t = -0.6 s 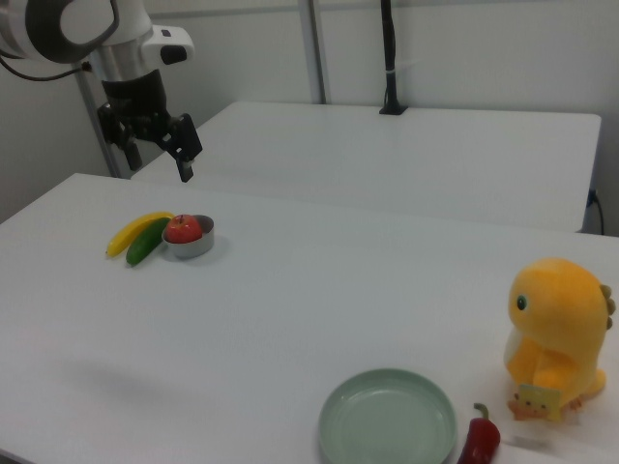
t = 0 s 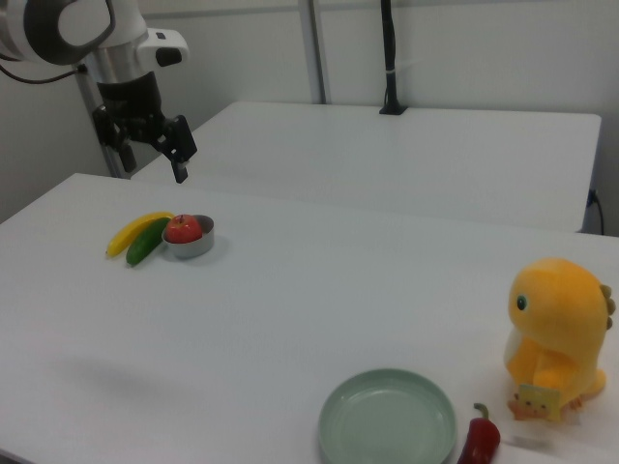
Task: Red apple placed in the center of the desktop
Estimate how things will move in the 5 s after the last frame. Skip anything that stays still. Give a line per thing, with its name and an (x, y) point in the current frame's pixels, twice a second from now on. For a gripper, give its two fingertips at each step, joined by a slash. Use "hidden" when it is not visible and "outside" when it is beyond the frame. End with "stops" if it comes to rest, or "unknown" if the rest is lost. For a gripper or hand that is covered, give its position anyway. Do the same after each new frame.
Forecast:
red apple: (183, 232) (183, 232) (183, 232) (183, 232) (183, 232) (183, 232) (183, 232) (185, 232) (181, 216) (167, 186) (151, 188)
gripper: (182, 179)/(135, 170) (175, 174)/(128, 166) (160, 156)/(117, 152) (185, 169)/(146, 165) (190, 194)/(154, 191) (199, 217)/(164, 216) (202, 225)/(168, 225) (200, 227)/(173, 228) (198, 221)/(172, 222) (182, 165)/(152, 166) (165, 178)/(132, 179)

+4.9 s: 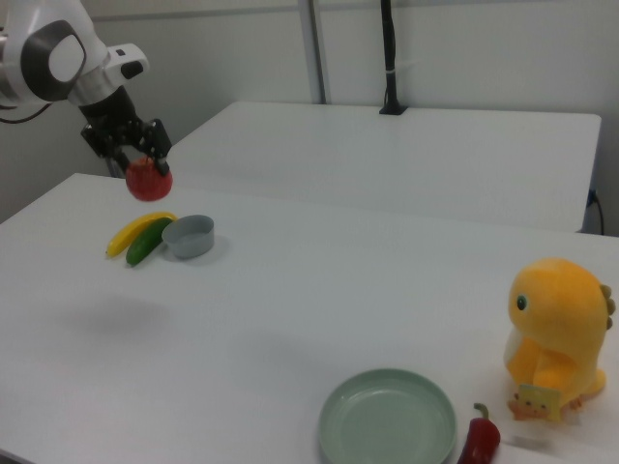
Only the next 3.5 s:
red apple: (149, 179) (162, 234) (176, 289) (192, 307) (209, 315) (220, 320) stops
gripper: (165, 171)/(133, 172) (179, 222)/(144, 222) (194, 287)/(159, 284) (212, 314)/(180, 310) (229, 312)/(198, 309) (235, 313)/(204, 309) (241, 316)/(207, 308) (242, 296)/(204, 287)

